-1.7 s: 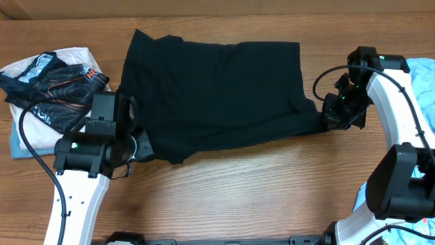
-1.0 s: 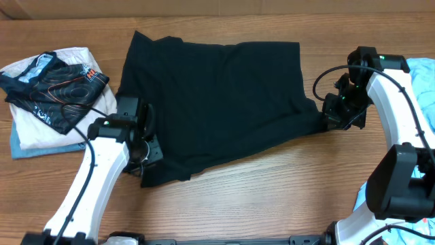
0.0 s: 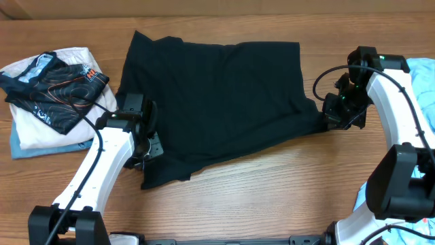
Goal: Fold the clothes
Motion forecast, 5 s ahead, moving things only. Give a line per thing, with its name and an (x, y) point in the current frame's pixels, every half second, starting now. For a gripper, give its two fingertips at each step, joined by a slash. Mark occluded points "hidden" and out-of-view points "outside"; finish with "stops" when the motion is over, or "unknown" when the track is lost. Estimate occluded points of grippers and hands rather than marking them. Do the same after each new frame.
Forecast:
black t-shirt: (213, 103) (214, 100) (216, 90) (228, 107) (226, 124) (226, 87) (230, 17) (234, 51) (237, 75) (235, 93) (228, 107)
robot's left gripper: (147, 159)/(147, 159) (143, 155)/(143, 155) (109, 114)/(109, 114) (79, 87)/(79, 87) (66, 75)/(67, 75) (122, 13)/(122, 13) outside (150, 82)/(150, 82) (150, 131)/(151, 131) (136, 154)/(136, 154) (129, 170)/(129, 170)
robot's right gripper: (327, 128)/(327, 128) (327, 126)/(327, 126) (342, 105)/(343, 105) (397, 91)/(397, 91) (399, 67)/(400, 67) (359, 23)/(359, 23) outside (352, 82)/(352, 82) (346, 124)/(346, 124) (351, 138)/(351, 138) (349, 156)/(350, 157)

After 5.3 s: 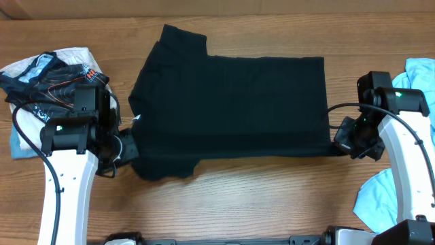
black t-shirt: (226, 105) (227, 105) (228, 104) (228, 103) (228, 103) (228, 102) (228, 102) (228, 102) (227, 102) (226, 105) (222, 116)
robot's left gripper: (129, 158)/(129, 158) (138, 139)/(138, 139) (142, 122)/(143, 122) (144, 119)/(145, 119) (147, 117)/(147, 117) (139, 119)/(153, 112) (138, 126)/(154, 118) (127, 138)/(147, 129) (124, 142)/(144, 134) (132, 151)/(142, 146) (128, 179)/(135, 176)
robot's right gripper: (348, 153)/(348, 153) (342, 146)/(342, 146) (337, 130)/(337, 130) (333, 127)/(333, 127) (332, 124)/(332, 124) (326, 119)/(339, 125) (325, 126)/(340, 132) (321, 140)/(337, 147) (318, 145)/(330, 150) (323, 154)/(327, 156) (329, 166)/(333, 168)

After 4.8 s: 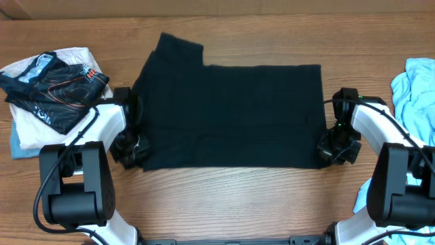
black t-shirt: (224, 112) (219, 122) stops
robot's left gripper: (132, 165)/(138, 162) (125, 179)/(134, 175) (109, 136)/(133, 127) (115, 76)/(146, 70) (130, 65)/(156, 62) (146, 67)/(150, 66) (146, 70)/(146, 70) (143, 59)/(143, 59) (147, 62)/(147, 62) (146, 62)/(146, 62) (142, 67)/(143, 67)
robot's right gripper: (327, 162)/(331, 164) (329, 164)/(333, 166) (336, 123)/(346, 128) (334, 119)/(346, 125) (333, 121)/(346, 126) (333, 121)/(345, 126) (333, 114)/(342, 118) (323, 75)/(341, 79) (307, 61)/(325, 64) (303, 69)/(313, 71) (309, 74)/(309, 74)

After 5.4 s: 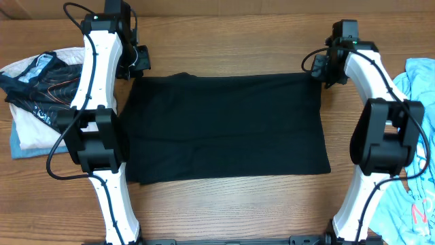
black t-shirt: (222, 127) (222, 131) (222, 140) (222, 145) (222, 146) (222, 147) (222, 149) stops
robot's left gripper: (140, 76)/(140, 76) (133, 84)/(133, 84) (134, 99)/(134, 99) (140, 133)/(140, 133) (143, 150)/(143, 150) (142, 160)/(142, 160) (134, 159)/(134, 159) (132, 159)/(134, 158) (124, 162)/(138, 159) stops
robot's right gripper: (321, 76)/(321, 76) (330, 87)/(330, 87) (331, 107)/(331, 107) (332, 118)/(333, 118) (330, 140)/(330, 140) (329, 146)/(329, 146) (331, 151)/(332, 151) (332, 157)/(338, 158) (315, 152)/(337, 157) (307, 153)/(326, 158) (309, 152)/(322, 155)

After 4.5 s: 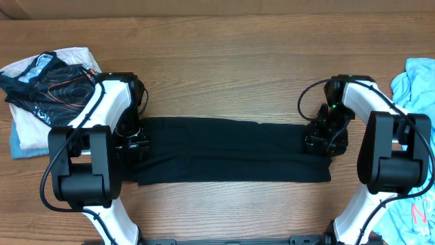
black t-shirt: (222, 151) (222, 150) (222, 149) (224, 146) (224, 145) (237, 142) (259, 134) (257, 131) (243, 134) (240, 134) (239, 134)
robot's left gripper: (122, 162)/(140, 159) (122, 161)/(141, 157) (120, 161)/(143, 156) (121, 137)/(153, 128) (123, 139)/(155, 129) (123, 140)/(156, 131) (123, 140)/(156, 130) stops
robot's right gripper: (307, 153)/(326, 158) (309, 152)/(322, 155) (308, 147)/(322, 151) (315, 131)/(328, 135) (313, 131)/(326, 135) (320, 130)/(320, 131) (361, 116)/(361, 116) (332, 94)/(332, 95) (281, 103)/(282, 103) (266, 114)/(267, 114) (259, 114)/(269, 113)

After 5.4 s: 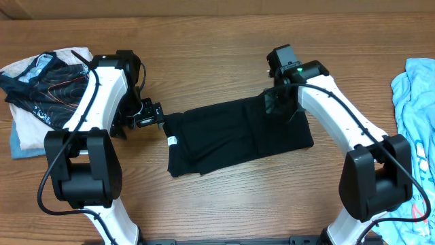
black t-shirt: (239, 134) (239, 134) (239, 134) (223, 138) (187, 130) (181, 126) (194, 128) stops
robot's left gripper: (127, 139)/(159, 129) (153, 138)/(183, 129) (172, 149)/(200, 143) (177, 158)/(177, 158) (120, 125)/(121, 125) (149, 117)/(151, 117) (184, 116)/(187, 116) (202, 117)/(207, 117) (203, 118)/(211, 118) (167, 109)/(191, 106) (183, 113)/(200, 111)
robot's right gripper: (272, 111)/(283, 110) (293, 108)/(305, 109) (293, 108)/(306, 109) (294, 110)/(306, 111) (294, 110)/(306, 111) (293, 111)/(305, 112) (293, 113)/(306, 114) stops

